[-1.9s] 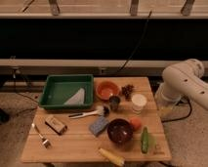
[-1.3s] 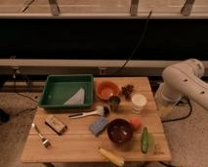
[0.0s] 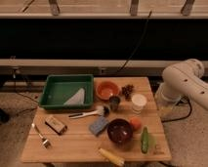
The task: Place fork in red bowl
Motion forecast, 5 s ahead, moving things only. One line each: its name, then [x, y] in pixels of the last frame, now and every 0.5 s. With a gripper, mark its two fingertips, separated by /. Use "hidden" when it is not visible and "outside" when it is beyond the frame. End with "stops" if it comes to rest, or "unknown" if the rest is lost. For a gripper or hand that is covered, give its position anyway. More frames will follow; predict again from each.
robot's right gripper: [159, 118]/[154, 99] [159, 118]/[154, 99] [149, 121]/[146, 100] [132, 116]/[133, 95] [112, 115]/[116, 95] [113, 122]/[118, 104] [113, 122]/[118, 104] [110, 125]/[115, 107] [91, 136]/[99, 116] [77, 140]/[87, 121] [69, 142]/[81, 124]

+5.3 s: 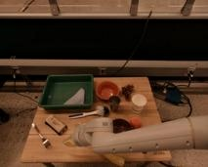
robot's right gripper: [64, 145]/[75, 126] [53, 149]/[64, 129] [52, 149]/[63, 129] [49, 152]/[61, 132] [45, 154]/[57, 134] [45, 151]/[57, 133] [41, 153]/[53, 134] [37, 157]/[49, 137] [37, 159]/[50, 140] [42, 155]/[49, 144] [45, 150]/[46, 148]

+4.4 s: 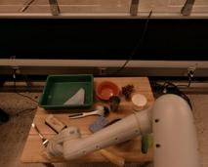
metal fork: [41, 136] [40, 138] [38, 139] [42, 137] [50, 130] [56, 124] [60, 119] [66, 112] [72, 109] [77, 104] [84, 99]
wooden board eraser: [56, 125] [56, 125] [56, 125] [56, 124] [57, 124] [59, 122] [61, 121] stops
robot's right gripper: [40, 157]/[49, 143] [45, 150]/[46, 148] [46, 149]/[47, 147] [52, 144]/[53, 143] [59, 138]/[60, 136] [64, 131]/[65, 130] [67, 125]/[68, 124] [71, 119]/[72, 117] [77, 114]/[78, 113] [83, 108]/[84, 107] [89, 104]/[90, 103]

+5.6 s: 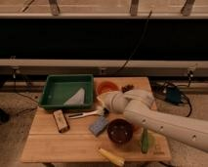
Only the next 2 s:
metal fork: [94, 94] [100, 88] [100, 86] [100, 84] [100, 83]
robot's right gripper: [99, 98]/[100, 97] [104, 92]/[105, 91] [106, 88]/[107, 88] [104, 83]/[105, 82] [102, 82]/[103, 82]

